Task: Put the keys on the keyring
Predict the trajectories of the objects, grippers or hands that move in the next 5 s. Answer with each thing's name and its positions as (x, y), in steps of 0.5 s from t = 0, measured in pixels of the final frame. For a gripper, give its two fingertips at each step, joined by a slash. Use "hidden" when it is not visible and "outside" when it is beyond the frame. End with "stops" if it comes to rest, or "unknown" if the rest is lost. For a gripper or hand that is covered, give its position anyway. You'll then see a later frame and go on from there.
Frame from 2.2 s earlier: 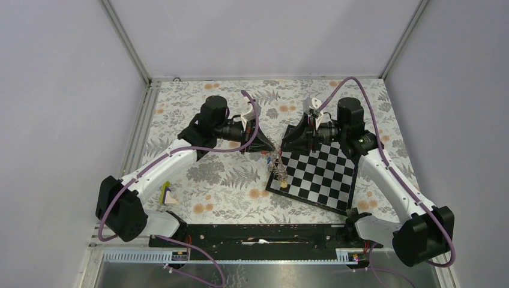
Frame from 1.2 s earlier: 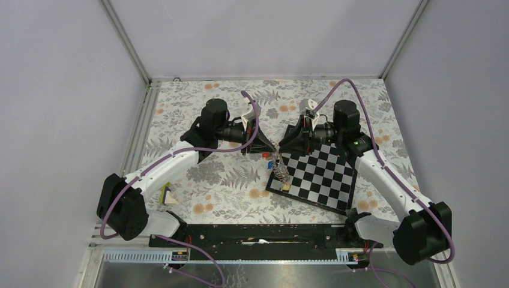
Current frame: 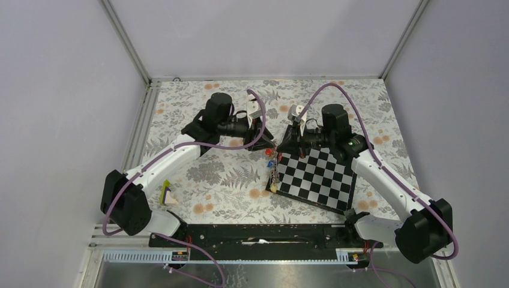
robot's left gripper: (274, 138)/(275, 146) (274, 142)/(275, 151) (276, 148)/(276, 149) (278, 148)/(278, 148) (279, 147)/(279, 147) (279, 147)/(279, 147) (279, 146)/(279, 147) (280, 140)/(280, 147) (280, 144)/(280, 147) stops

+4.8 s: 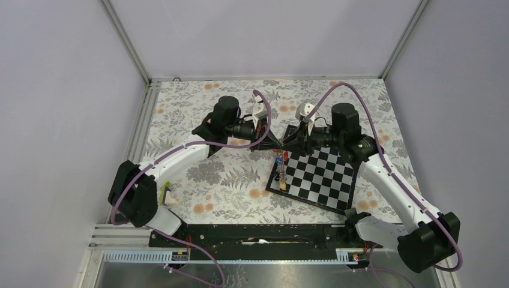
red-tagged key: (285, 155) (274, 150) (278, 150) (282, 154) (276, 153) (274, 153) (274, 152) (275, 153) (276, 155) (276, 154) (287, 157)

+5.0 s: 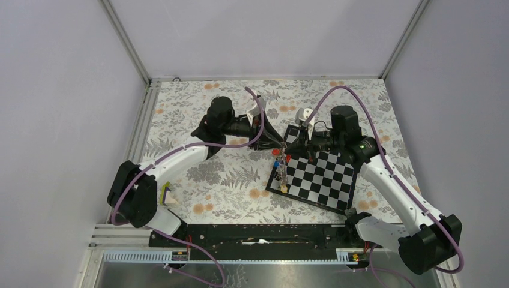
red-tagged key: (287, 158) (287, 157) (287, 157) (287, 158) (287, 158) (279, 153) (276, 151) (284, 158) stops
robot's left gripper: (284, 140)/(283, 146) (284, 145)/(284, 151) (285, 148)/(285, 151) (285, 150)/(285, 150) (286, 150)/(286, 150) (286, 148)/(286, 148) (286, 145)/(286, 145) (284, 148)/(284, 148) (283, 152)/(283, 152) stops

